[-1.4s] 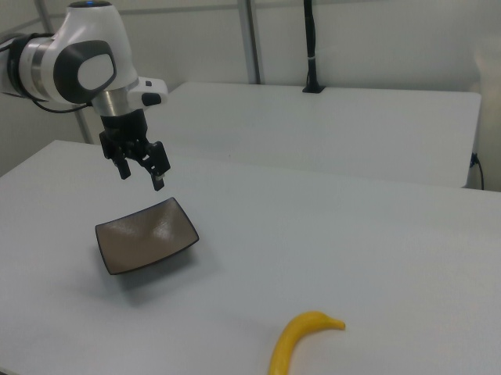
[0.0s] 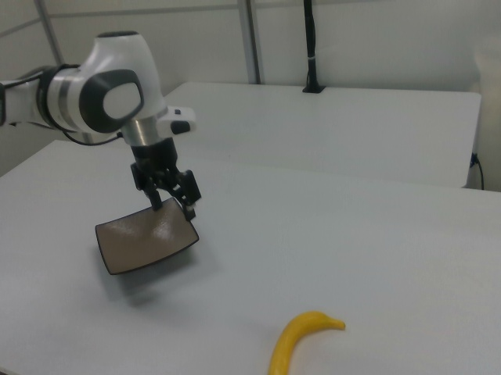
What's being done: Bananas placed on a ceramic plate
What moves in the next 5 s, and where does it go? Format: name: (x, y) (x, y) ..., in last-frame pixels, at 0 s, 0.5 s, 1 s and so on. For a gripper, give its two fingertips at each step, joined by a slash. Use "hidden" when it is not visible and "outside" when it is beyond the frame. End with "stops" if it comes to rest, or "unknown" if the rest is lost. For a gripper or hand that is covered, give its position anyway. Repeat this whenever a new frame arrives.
yellow banana: (291, 339) (291, 339) (291, 339) (292, 339) (287, 333) (243, 289) (199, 244) (161, 210) (157, 227) (155, 236) (155, 235)
gripper: (189, 217)/(158, 207) (262, 269)/(225, 255) (293, 318)/(257, 300) (308, 356)/(272, 339) (297, 353)/(284, 348) (272, 301)/(259, 297) (219, 238)/(208, 235) (159, 216)/(149, 213) (154, 217)/(125, 210) (163, 196)/(132, 189) (178, 167)/(147, 158)

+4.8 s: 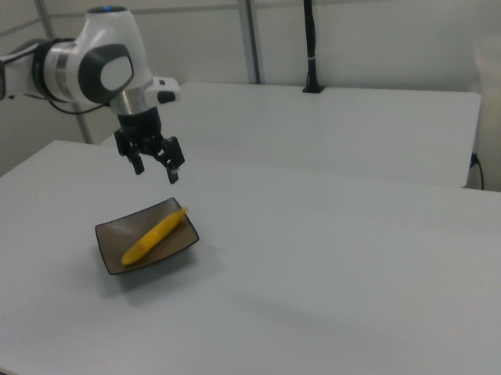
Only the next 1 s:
gripper: (172, 182)/(141, 174) (184, 167)/(152, 158) (182, 180)/(150, 171)

